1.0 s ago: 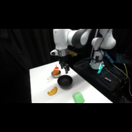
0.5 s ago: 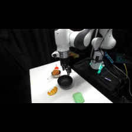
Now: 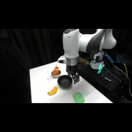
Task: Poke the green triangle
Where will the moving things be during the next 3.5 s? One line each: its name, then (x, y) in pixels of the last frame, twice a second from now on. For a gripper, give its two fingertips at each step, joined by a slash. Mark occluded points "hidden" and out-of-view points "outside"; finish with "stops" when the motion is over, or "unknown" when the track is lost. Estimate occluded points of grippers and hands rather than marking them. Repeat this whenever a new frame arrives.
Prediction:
black robot gripper: (70, 78)/(75, 84) (75, 87)/(78, 90) (78, 95)/(79, 96) (77, 99)/(78, 100) (77, 99)/(77, 100) (77, 96)/(78, 97) (77, 86)/(80, 90) (77, 76)/(85, 84)

